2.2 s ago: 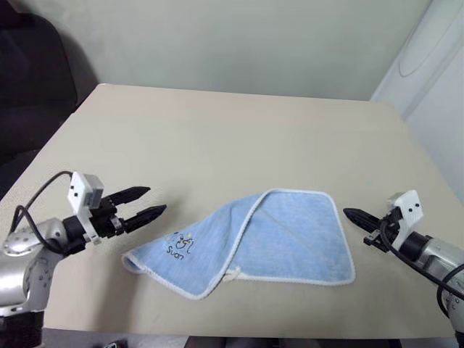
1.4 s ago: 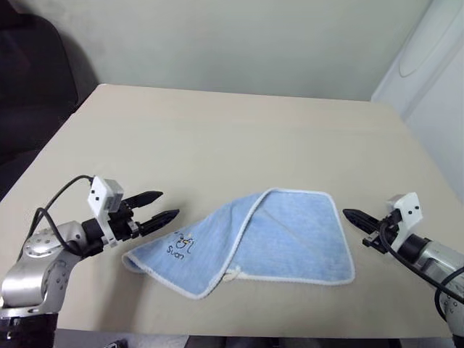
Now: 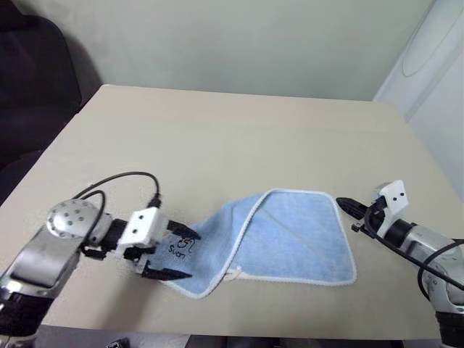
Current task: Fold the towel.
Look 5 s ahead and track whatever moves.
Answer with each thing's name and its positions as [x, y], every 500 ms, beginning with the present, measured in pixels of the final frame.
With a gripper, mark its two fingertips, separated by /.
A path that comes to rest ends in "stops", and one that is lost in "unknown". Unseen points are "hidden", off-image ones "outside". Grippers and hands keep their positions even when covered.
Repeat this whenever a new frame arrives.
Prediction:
light blue towel: [250, 243] [250, 243] [250, 243] [250, 243] [253, 240] [251, 238] [248, 236] [247, 235] [250, 228] [276, 150] [278, 152]
left gripper: [201, 238]/[193, 276] [210, 263]/[195, 298] [209, 279]/[195, 305] [203, 290]/[198, 298] [210, 257]/[209, 262] [201, 211]/[202, 214] [192, 183]/[193, 186] [191, 181]/[193, 183] [185, 170]/[186, 173] [184, 98]/[185, 101] [178, 121]/[180, 123]
right gripper: [336, 198]/[336, 200] [336, 208]/[336, 210] [337, 212]/[336, 214] [335, 210]/[335, 212] [337, 211]/[337, 213] [336, 196]/[323, 203] [335, 187]/[313, 197] [329, 193]/[316, 199] [333, 192]/[331, 194] [376, 123]/[374, 125] [380, 145]/[378, 147]

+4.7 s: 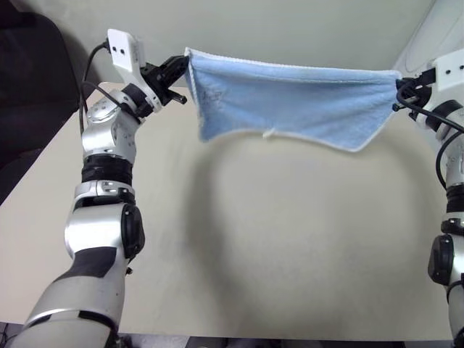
light blue towel: [290, 102] [270, 185] [268, 209] [273, 213] [281, 147] [280, 179] [280, 214] [278, 223] [276, 215] stops
left gripper: [188, 57]/[189, 59] [172, 163]/[173, 166] [161, 200]/[162, 203] [160, 194]/[161, 197] [169, 95]/[171, 98] [163, 137]/[164, 140] [168, 201]/[169, 203] [173, 218]/[175, 220] [179, 196]/[180, 199] [182, 194]/[183, 196] [175, 190]/[190, 202]
right gripper: [397, 80]/[396, 83] [368, 188]/[366, 191] [371, 229]/[368, 233] [381, 226]/[379, 228] [400, 135]/[397, 138] [395, 180]/[393, 183] [390, 220]/[387, 223] [379, 222]/[376, 225] [367, 199]/[364, 202] [359, 199]/[356, 202] [367, 193]/[349, 209]

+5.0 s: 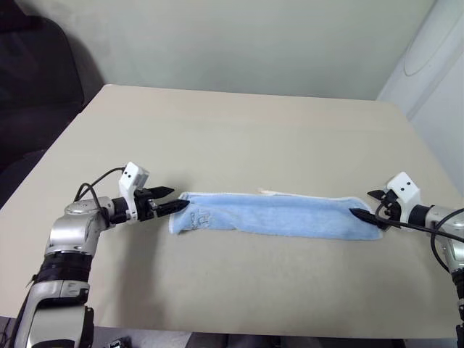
light blue towel: [276, 216] [276, 216] [276, 216] [272, 215] [270, 215] [280, 213] [304, 209] [276, 215] [273, 215] [270, 215] [267, 216]
left gripper: [175, 190]/[190, 202] [155, 163]/[174, 175] [190, 179]/[205, 199] [206, 185]/[219, 209] [208, 185]/[221, 209] [209, 184]/[223, 209] [211, 186]/[224, 210] [212, 185]/[226, 209] [212, 184]/[226, 208] stops
right gripper: [367, 193]/[349, 209] [396, 197]/[376, 198] [383, 232]/[373, 222] [369, 239]/[361, 220] [358, 226]/[353, 212] [366, 215]/[365, 212] [385, 197]/[383, 195] [331, 205]/[328, 205] [328, 199]/[322, 201] [325, 193]/[317, 198] [315, 197]/[310, 201]

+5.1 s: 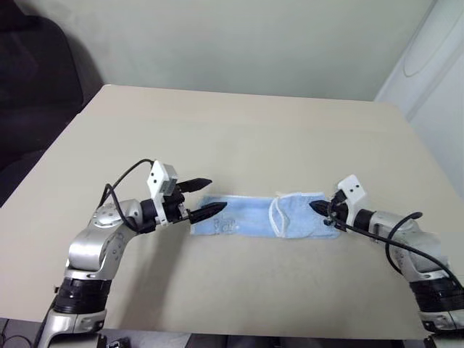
light blue towel: [266, 216] [266, 216] [266, 216] [265, 216] [263, 217] [263, 217] [263, 216] [266, 214] [274, 207] [286, 205] [288, 212]
left gripper: [212, 181]/[227, 203] [190, 178]/[207, 195] [191, 202]/[188, 208] [200, 209]/[193, 222] [209, 217]/[198, 236] [207, 220]/[199, 235] [204, 218]/[200, 225] [216, 211]/[215, 215] [254, 190]/[253, 193] [298, 186]/[297, 188] [317, 213]/[315, 215]
right gripper: [311, 202]/[309, 204] [310, 197]/[307, 199] [303, 160]/[302, 163] [299, 159]/[298, 162] [295, 158]/[294, 160] [295, 158]/[293, 160] [295, 158]/[293, 160] [300, 158]/[298, 160] [313, 159]/[311, 161] [324, 160]/[323, 162] [332, 163]/[331, 166]

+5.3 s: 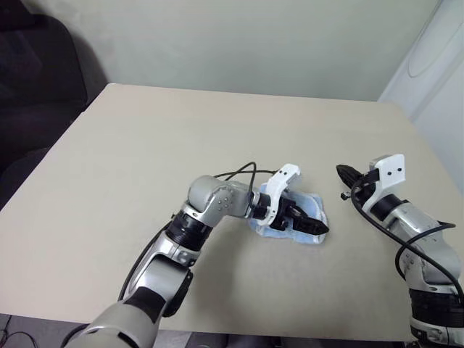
light blue towel: [289, 216] [290, 216] [289, 216] [289, 217] [289, 217] [288, 217] [285, 217] [287, 217] [355, 174] [392, 199] [401, 205]
left gripper: [329, 229]/[326, 231] [296, 198]/[294, 200] [278, 193]/[278, 195] [269, 191]/[268, 193] [239, 180]/[238, 182] [233, 187]/[233, 190] [233, 188]/[232, 190] [233, 190]/[233, 192] [233, 187]/[232, 189] [241, 180]/[239, 182] [240, 181]/[239, 183]
right gripper: [337, 165]/[336, 167] [312, 181]/[310, 183] [300, 196]/[298, 198] [310, 203]/[307, 205] [329, 203]/[321, 203] [315, 213]/[304, 213] [299, 217]/[291, 217] [299, 218]/[297, 217] [369, 176]/[367, 174] [403, 203]/[401, 201] [413, 214]/[410, 200]

